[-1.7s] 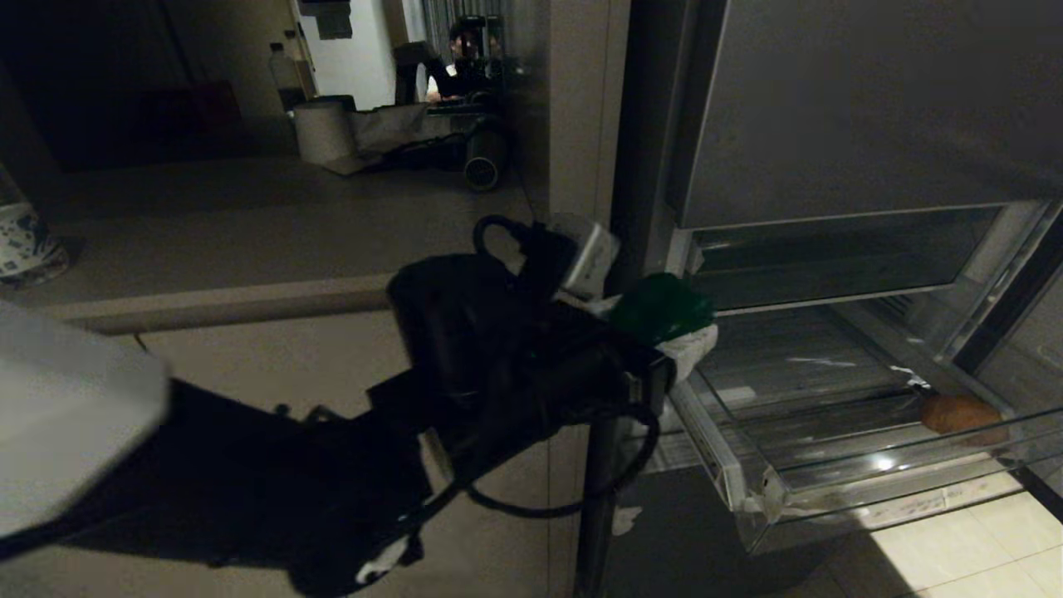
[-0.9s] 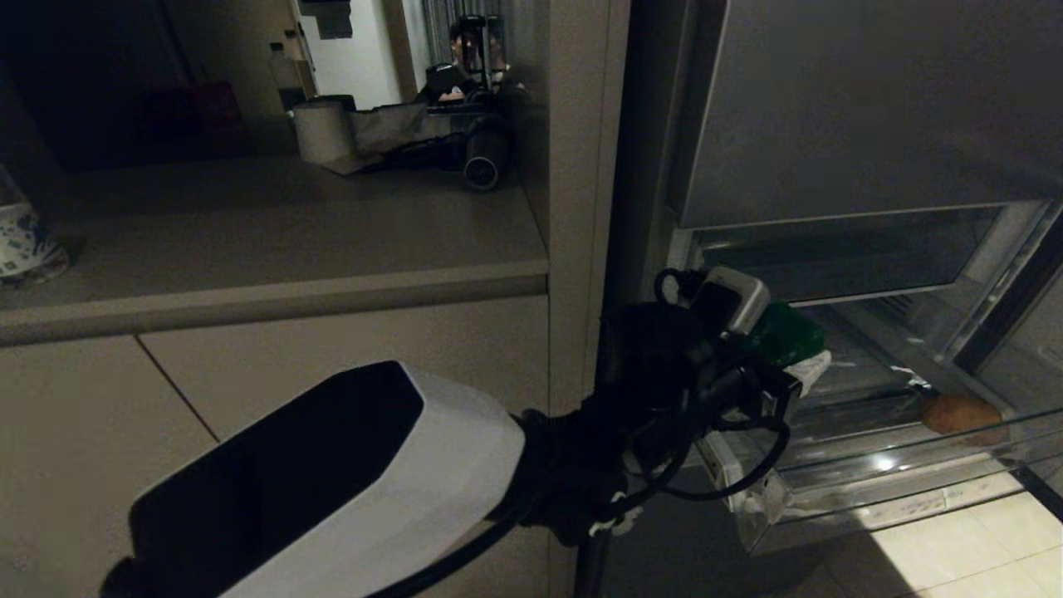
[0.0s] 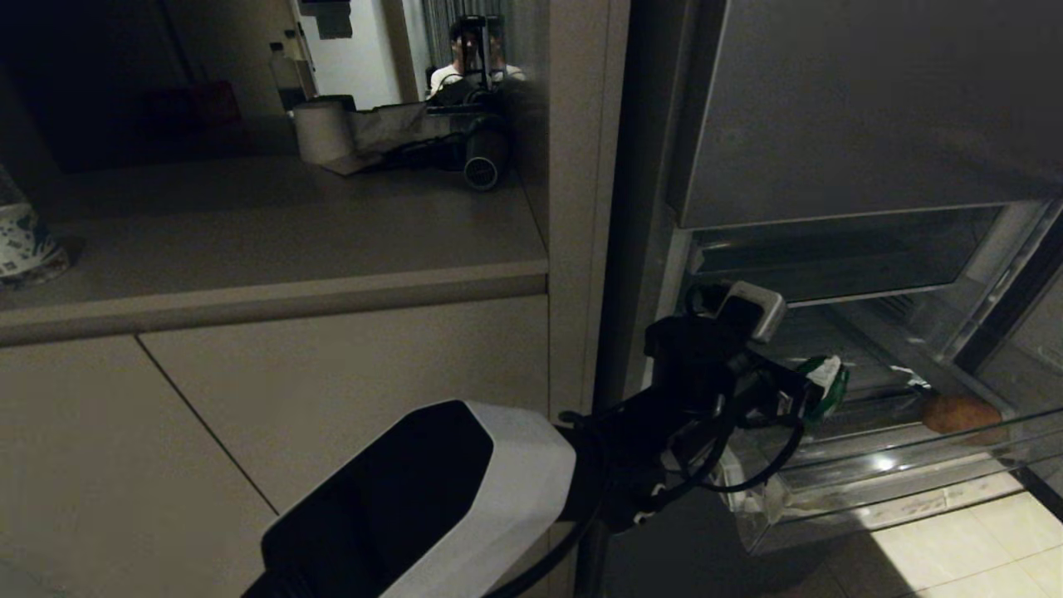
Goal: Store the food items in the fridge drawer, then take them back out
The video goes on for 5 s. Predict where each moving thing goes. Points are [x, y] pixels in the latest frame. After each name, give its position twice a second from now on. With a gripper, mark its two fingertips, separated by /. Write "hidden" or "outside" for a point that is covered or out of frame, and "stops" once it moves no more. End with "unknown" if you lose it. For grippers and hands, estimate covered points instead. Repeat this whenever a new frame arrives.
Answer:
green round vegetable: [814, 385] [851, 343] [864, 329] [864, 329] [864, 329] [864, 329] [864, 329] [864, 329] [864, 329] hidden hidden
clear plastic fridge drawer: [847, 414] [847, 414] [847, 414] [847, 414] [847, 414] [847, 414] [847, 414] [847, 414] [846, 411] [835, 391] [821, 367]
robot's left gripper: [756, 309]/[845, 344] [702, 329]/[791, 365] [586, 281]/[622, 291] [242, 181]/[246, 180] [68, 558]/[74, 559] outside outside stops
robot's right gripper: outside outside outside outside outside outside outside [995, 551]/[997, 551] [909, 513]/[911, 513] [853, 468]/[855, 468] [798, 405]/[799, 405]

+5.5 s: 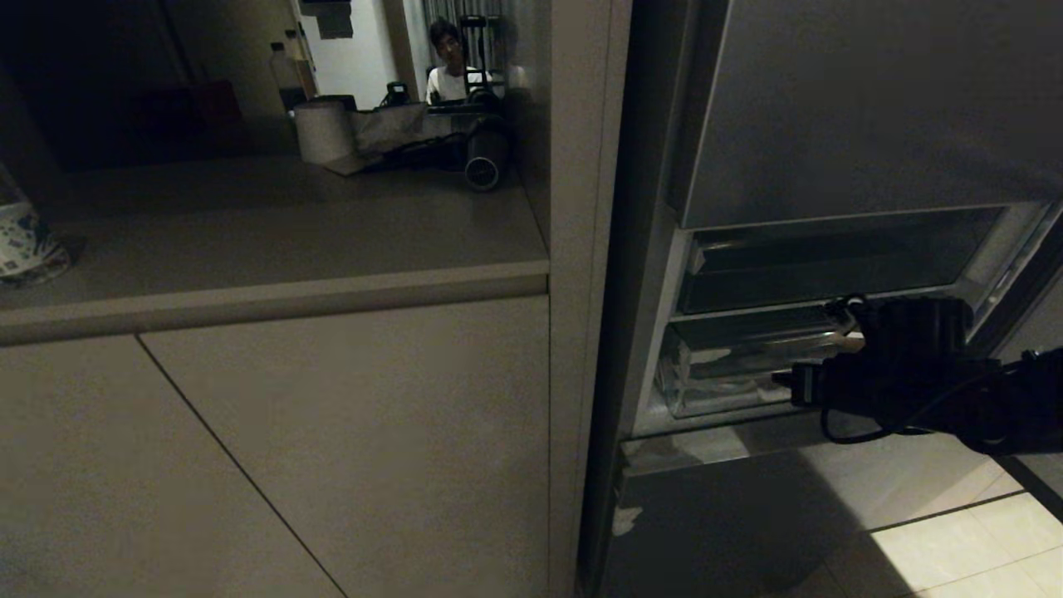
orange-brown oval food item: hidden hidden hidden [849, 331] [849, 331] [849, 331] [849, 331] [810, 322] [653, 292] [570, 293] [488, 294]
clear plastic fridge drawer: [811, 355] [809, 353] [805, 350] [804, 349] [804, 349] [804, 349] [804, 349] [766, 343] [605, 327] [512, 335] [419, 343]
grey fridge door: [1026, 369] [1026, 369] [1026, 369] [1026, 369] [1026, 369] [1026, 369] [1026, 369] [1004, 361] [922, 344] [851, 320] [780, 296]
robot's right gripper: [777, 377]/[778, 377] [770, 369]/[771, 369] [753, 360]/[754, 360] [778, 380]/[779, 380] [876, 412]/[877, 412] outside outside outside stops

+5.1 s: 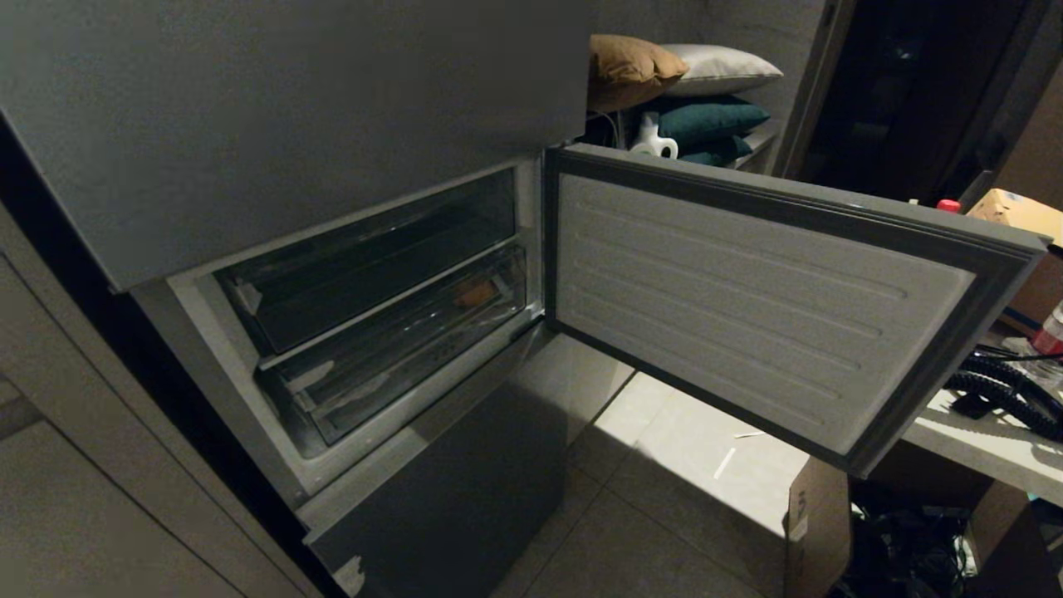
orange-brown oval food item: [477, 294] [477, 294] [473, 294] [452, 292] [408, 292] [389, 292] stops
clear plastic fridge drawer: [407, 344] [407, 344] [403, 343] [378, 340] [321, 339] [297, 337] stops
grey fridge door: [771, 292] [771, 292] [767, 292] [738, 292] [674, 292] [644, 292] stops
robot's right gripper: outside outside outside outside outside outside outside outside outside [919, 297]/[921, 297] [877, 291]/[878, 292]

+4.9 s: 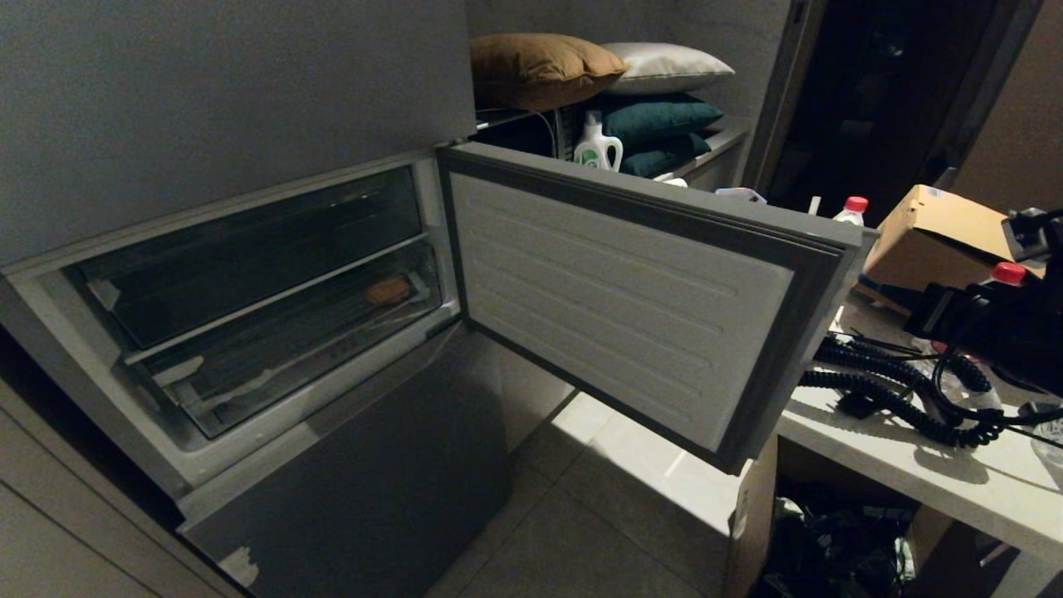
grey fridge door: [644, 292] [644, 292] [644, 293] [640, 297] [619, 318] [582, 336] [529, 356] [426, 373] [346, 370] [319, 364] [310, 361]
robot's right gripper: [884, 290]/[885, 290] [855, 284]/[857, 284] [821, 296]/[822, 296] [827, 312]/[828, 312] [796, 355]/[797, 354] [733, 394]/[734, 394] [619, 397]/[620, 396] [462, 359]/[464, 358] [344, 366]/[346, 365] [338, 386]/[340, 385] [323, 369]/[325, 368]

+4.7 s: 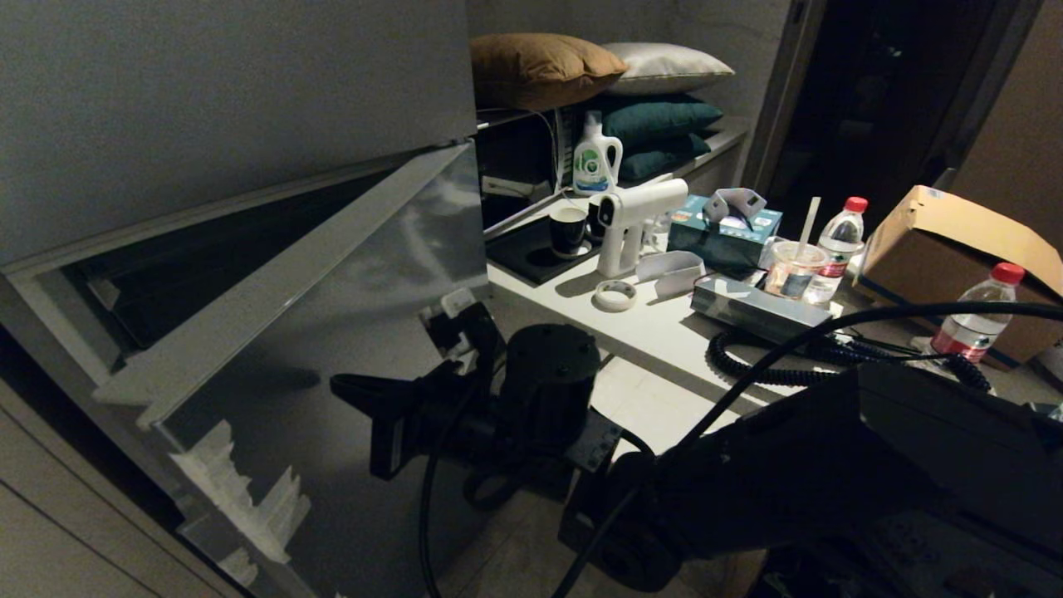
grey fridge door: [317, 364] [306, 359] [285, 353] [281, 351] [278, 349] [267, 343] [259, 336] [258, 317] stops
robot's left gripper: outside outside outside [135, 559]/[137, 563] [196, 415]/[199, 416] [104, 361]/[108, 360] [121, 328]/[125, 327] [141, 292]/[145, 292] [43, 238]/[48, 238] outside outside
robot's right gripper: [335, 384]/[337, 383] [322, 368]/[324, 367] [304, 349]/[306, 348] [311, 368]/[313, 367] [315, 379]/[317, 378] [328, 388]/[329, 387] [378, 437]/[380, 436] [589, 441]/[591, 438] outside outside outside

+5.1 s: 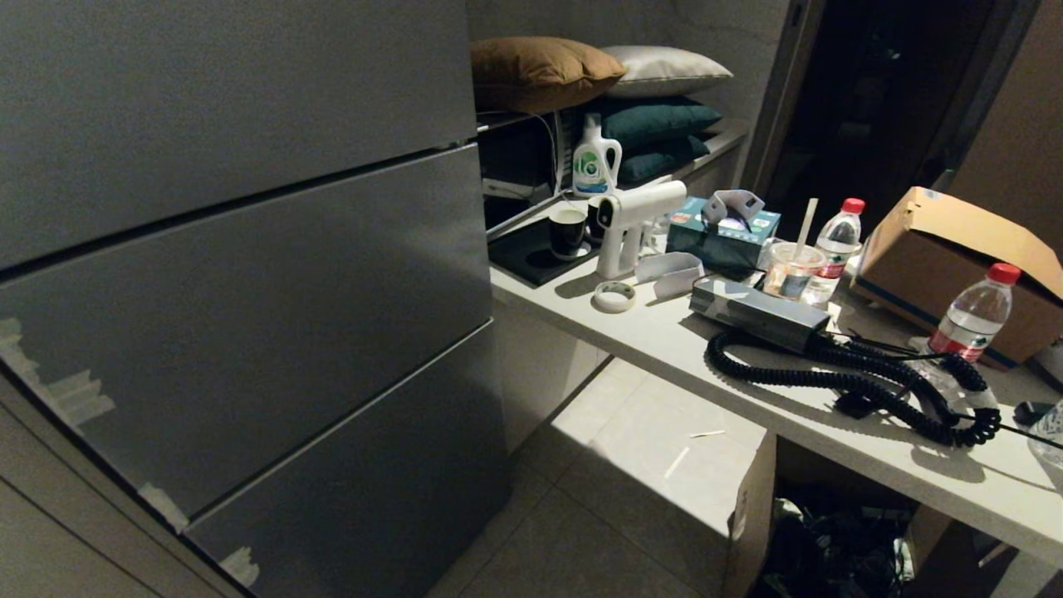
grey fridge door: [257, 316] [257, 316] [257, 316] [261, 316] [273, 319] [291, 321] [334, 322] [334, 322] [336, 324] [345, 332] [350, 337]

